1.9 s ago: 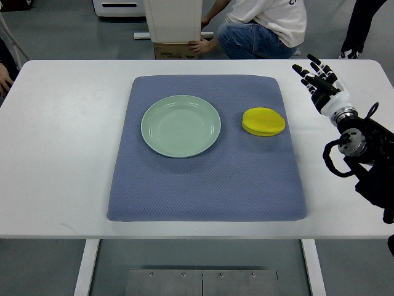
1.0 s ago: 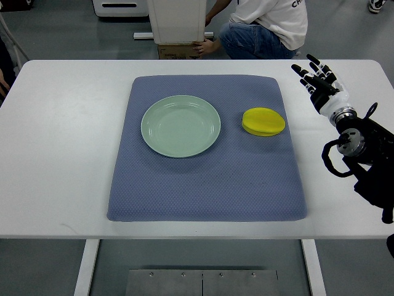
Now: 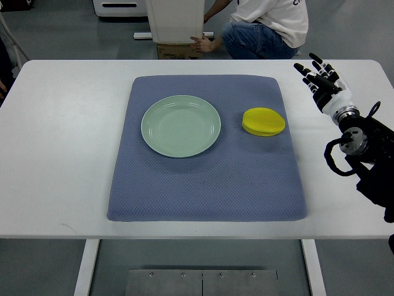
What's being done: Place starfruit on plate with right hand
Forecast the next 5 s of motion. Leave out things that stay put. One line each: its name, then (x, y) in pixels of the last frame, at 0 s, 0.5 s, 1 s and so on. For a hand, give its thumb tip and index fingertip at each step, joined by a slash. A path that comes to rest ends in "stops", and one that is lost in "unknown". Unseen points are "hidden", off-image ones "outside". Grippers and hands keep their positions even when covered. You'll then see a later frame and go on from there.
right robot hand: (294, 64)/(310, 54) (294, 62)/(310, 51) (297, 54)/(313, 43) (304, 51)/(320, 40) (299, 51)/(315, 37) (278, 62)/(290, 40) (265, 87)/(269, 58) (256, 111)/(252, 77) (254, 129)/(245, 96) (257, 131)/(248, 99) (261, 133)/(252, 101)

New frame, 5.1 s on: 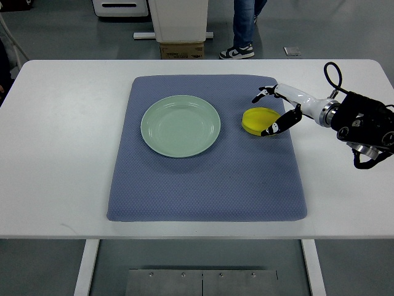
yellow starfruit: (263, 122) (263, 122) (263, 122) (261, 122) (254, 109) (252, 100) (245, 95) (226, 97) (196, 115) (184, 126) (183, 132)
right robot hand: (262, 134)/(252, 102) (262, 132)/(254, 103) (263, 137)/(256, 108) (260, 133)/(254, 109) (252, 119)/(249, 96) (250, 110)/(247, 86) (243, 105)/(240, 79) (225, 108)/(221, 82) (196, 126)/(191, 99) (184, 136)/(179, 110) (180, 141)/(174, 111)

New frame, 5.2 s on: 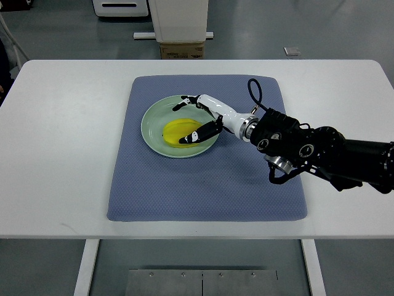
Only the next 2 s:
right robot hand: (179, 141)/(173, 110) (184, 106)/(186, 73) (221, 64)/(236, 40) (263, 59)/(282, 46) (275, 74)/(294, 64)

